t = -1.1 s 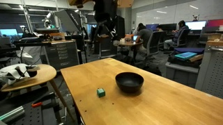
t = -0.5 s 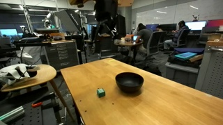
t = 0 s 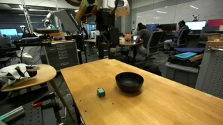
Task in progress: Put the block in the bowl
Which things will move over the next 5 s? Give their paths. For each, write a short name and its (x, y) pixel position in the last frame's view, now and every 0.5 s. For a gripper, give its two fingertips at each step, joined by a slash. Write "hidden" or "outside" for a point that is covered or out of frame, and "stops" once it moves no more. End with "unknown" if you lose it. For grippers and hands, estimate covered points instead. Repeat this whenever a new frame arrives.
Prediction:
green block: (101, 93) (101, 93) (101, 93) (101, 93) (101, 93) (102, 93) (102, 93) (104, 89) (109, 79) (122, 71) (130, 73)
gripper: (112, 59)/(102, 59) (104, 68)/(99, 67) (103, 74)/(98, 71) (100, 84)/(96, 79) (99, 91)/(95, 85) (101, 97)/(97, 90) (104, 96)/(101, 93) (105, 92)/(103, 89) (110, 82)/(107, 80) (126, 73)/(122, 72) (138, 75)/(132, 73)

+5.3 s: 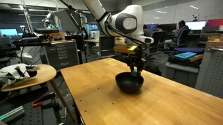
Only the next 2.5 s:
green block: (135, 73) (133, 77) (131, 83) stops
gripper: (139, 76)/(133, 74) (137, 80)/(131, 78) (134, 84)/(126, 80) (137, 82)/(126, 78) (142, 76)/(130, 72) (145, 68)/(132, 65)

